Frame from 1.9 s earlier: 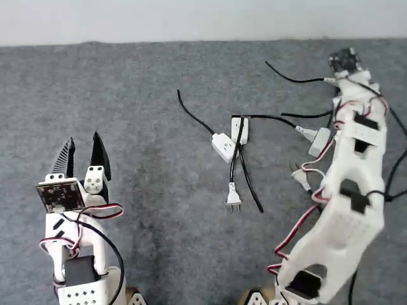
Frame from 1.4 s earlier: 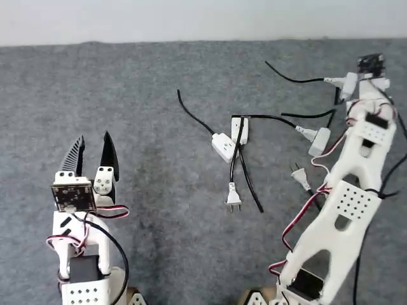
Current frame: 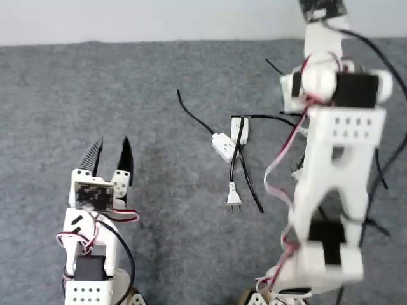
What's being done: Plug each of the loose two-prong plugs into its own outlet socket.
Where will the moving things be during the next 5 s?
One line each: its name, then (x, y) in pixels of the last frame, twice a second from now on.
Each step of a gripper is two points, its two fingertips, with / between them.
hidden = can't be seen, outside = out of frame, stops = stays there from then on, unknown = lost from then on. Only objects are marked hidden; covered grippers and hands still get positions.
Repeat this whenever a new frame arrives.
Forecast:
left gripper: (102, 137)/(126, 136) (130, 140)/(153, 145) (139, 145)/(162, 150) (143, 148)/(166, 154) (141, 149)/(163, 154) (138, 149)/(155, 153) (138, 149)/(147, 152) (137, 149)/(157, 156) (137, 149)/(156, 155) (135, 149)/(154, 154) (132, 151)/(148, 152)
right gripper: (298, 102)/(319, 102) (275, 151)/(296, 147) (267, 163)/(290, 158) (267, 163)/(290, 158) (267, 163)/(289, 158) (266, 162)/(285, 158) (263, 162)/(278, 158) (261, 161)/(280, 157) (256, 164)/(279, 157) (252, 165)/(277, 157) (252, 165)/(277, 157)

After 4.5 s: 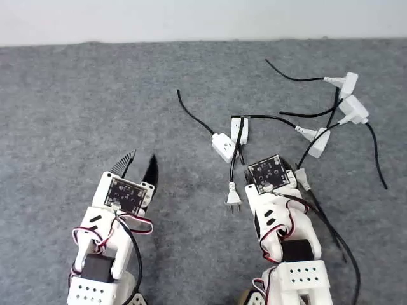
left gripper: (135, 149)/(154, 154) (132, 151)/(148, 152) (134, 153)/(148, 152) (140, 150)/(144, 151) (141, 152)/(149, 152) (139, 152)/(152, 154) (138, 151)/(156, 156) (136, 151)/(159, 158) (134, 152)/(157, 157) (146, 157)/(159, 158) (129, 153)/(158, 159)
right gripper: (252, 165)/(277, 157) (252, 165)/(277, 157) (252, 165)/(277, 158) (251, 166)/(275, 158) (251, 166)/(270, 161) (250, 167)/(269, 160) (248, 168)/(269, 160) (246, 169)/(268, 159) (246, 169)/(265, 161) (245, 170)/(262, 163) (237, 178)/(252, 170)

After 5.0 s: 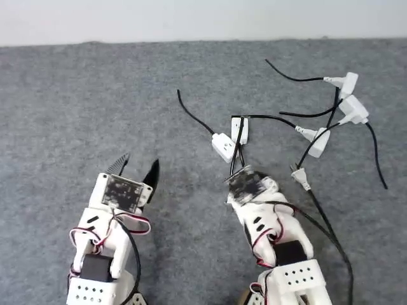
left gripper: (129, 153)/(158, 159) (143, 157)/(158, 158) (138, 156)/(153, 155) (136, 155)/(164, 159) (146, 158)/(171, 165) (105, 145)/(124, 147) (53, 129)/(62, 123) (0, 113)/(1, 100) (0, 118)/(3, 105) (73, 147)/(102, 137) (102, 152)/(128, 150)
right gripper: (237, 178)/(252, 170) (245, 172)/(259, 165) (245, 172)/(258, 166) (238, 177)/(258, 168) (236, 179)/(254, 169) (236, 179)/(255, 169) (237, 178)/(256, 169) (237, 178)/(258, 169) (237, 178)/(258, 169) (238, 178)/(258, 169) (229, 169)/(249, 158)

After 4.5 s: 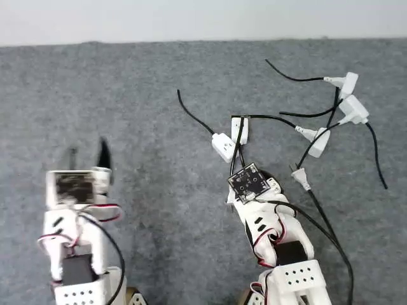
white outlet socket with black cord: (218, 141) (216, 140) (214, 139) (212, 137) (209, 131) (208, 132) (207, 132) (209, 132) (208, 132) (203, 135) (193, 151)
left gripper: (73, 147)/(102, 137) (102, 152)/(128, 150) (130, 156)/(154, 162) (153, 160)/(174, 172) (153, 160)/(174, 172) (153, 160)/(174, 172) (153, 160)/(174, 172) (153, 160)/(174, 172) (153, 160)/(174, 172) (153, 160)/(174, 172) (100, 151)/(123, 149)
right gripper: (238, 178)/(258, 169) (229, 169)/(249, 158) (221, 161)/(239, 147) (213, 152)/(231, 137) (209, 146)/(226, 132) (209, 148)/(225, 134) (209, 148)/(225, 134) (209, 147)/(224, 133) (208, 148)/(221, 134) (205, 151)/(218, 137) (195, 166)/(207, 152)

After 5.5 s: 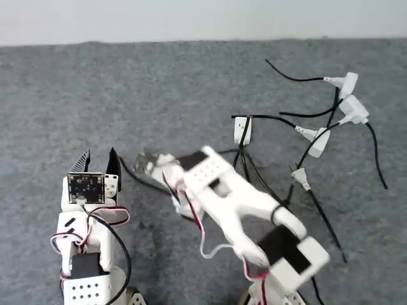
white outlet socket with black cord: (179, 197) (186, 201) (189, 204) stops
white outlet socket with black cord: (243, 139) (243, 139) (243, 139) (243, 139) (243, 139) (242, 139) (241, 140) (240, 139) (240, 144) (215, 168) (225, 167)
white two-prong plug with black cord: (233, 180) (233, 180) (233, 180) (233, 180) (233, 180) (232, 180) (230, 180) hidden (224, 179) (212, 222) (215, 222)
left gripper: (89, 149)/(113, 147) (94, 148)/(118, 147) (97, 147)/(121, 147) (100, 147)/(123, 148) (104, 147)/(127, 148) (105, 147)/(128, 148) (109, 147)/(131, 148) stops
right gripper: (184, 210)/(194, 194) (190, 214)/(200, 197) (195, 208)/(206, 190) (223, 194)/(238, 181) (229, 198)/(245, 185) (220, 192)/(238, 183) (220, 187)/(239, 186) (223, 184)/(233, 182) (223, 177)/(231, 175) (240, 176)/(258, 167) (236, 188)/(255, 178)

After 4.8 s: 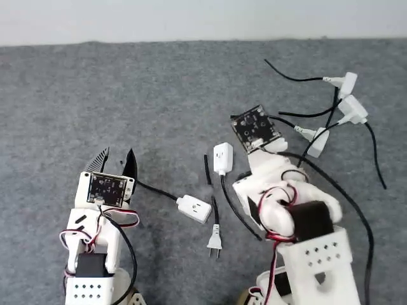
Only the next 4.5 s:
white two-prong plug with black cord: (215, 222) (215, 222) (215, 222) (215, 222) (215, 222) (215, 222) (211, 224) (211, 226) (212, 194) (214, 154)
left gripper: (109, 147)/(131, 148) (109, 147)/(131, 148) (109, 147)/(131, 148) (109, 147)/(131, 148) (109, 147)/(131, 148) (109, 147)/(131, 148) (109, 147)/(131, 148) (109, 147)/(131, 148) (123, 151)/(146, 154) (142, 155)/(165, 161)
right gripper: (241, 182)/(260, 172) (229, 196)/(246, 186) (213, 211)/(230, 200) (206, 218)/(224, 209) (206, 220)/(226, 212) (204, 230)/(223, 221) (203, 236)/(218, 228) (205, 234)/(215, 228) (210, 206)/(219, 200) (216, 172)/(225, 166)

